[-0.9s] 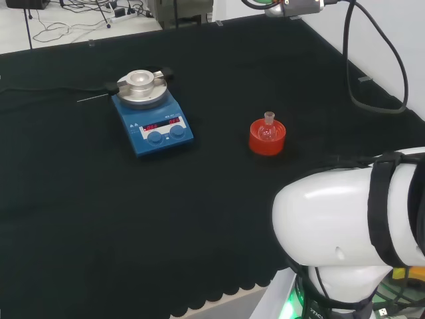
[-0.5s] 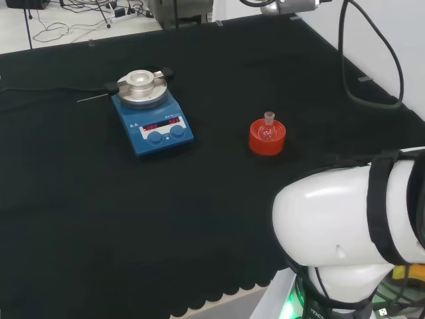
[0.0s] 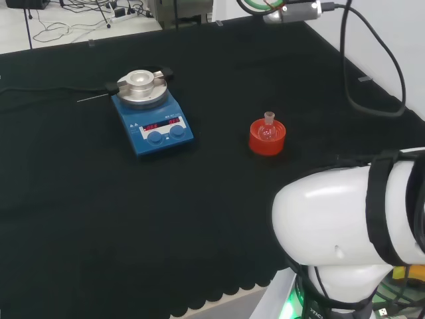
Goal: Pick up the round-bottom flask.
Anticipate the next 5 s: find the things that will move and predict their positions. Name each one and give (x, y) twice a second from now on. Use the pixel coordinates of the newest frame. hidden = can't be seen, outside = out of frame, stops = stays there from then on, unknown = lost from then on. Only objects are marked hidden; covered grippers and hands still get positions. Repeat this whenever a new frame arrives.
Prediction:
robot's hand: outside outside (261, 10) (265, 46) (265, 75) (262, 95) (268, 99) (272, 107) (272, 111) (269, 112) (269, 115)

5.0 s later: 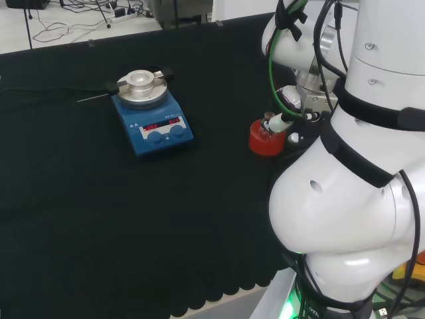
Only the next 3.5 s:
round-bottom glass flask: (268, 128) (268, 128) (268, 128) (268, 128) (268, 126) (268, 121) (268, 115) (268, 112)
robot's hand: (269, 115) (270, 115) (269, 118) (269, 119) (269, 118) (271, 120) (272, 116) (269, 100)

